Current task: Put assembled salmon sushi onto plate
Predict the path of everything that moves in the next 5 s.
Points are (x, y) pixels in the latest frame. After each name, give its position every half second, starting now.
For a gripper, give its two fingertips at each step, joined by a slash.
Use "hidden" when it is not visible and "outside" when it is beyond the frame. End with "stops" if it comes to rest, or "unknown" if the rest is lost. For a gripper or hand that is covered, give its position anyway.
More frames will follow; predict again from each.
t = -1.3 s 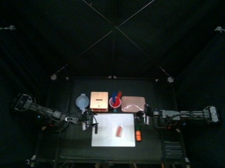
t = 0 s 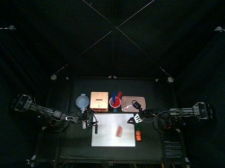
salmon sushi: (119, 131) (119, 131) (119, 131) (119, 131) (119, 131) (119, 131) (124, 121) (133, 105) stops
robot's left gripper: (97, 113)/(97, 121) (96, 108)/(97, 117) (94, 108)/(96, 116) (93, 108)/(95, 115) (92, 107)/(94, 115) (92, 107)/(94, 115) (92, 107)/(94, 115) (92, 107)/(94, 115) (92, 107)/(94, 115) (93, 107)/(95, 115) (95, 109)/(96, 118)
robot's right gripper: (127, 122)/(131, 121) (125, 125)/(132, 124) (116, 128)/(123, 128) (116, 129)/(124, 129) (115, 130)/(123, 130) (117, 129)/(123, 129) (125, 112)/(131, 111) (130, 102)/(136, 101) (129, 102)/(137, 102) (126, 106)/(133, 103) (127, 116)/(128, 110)

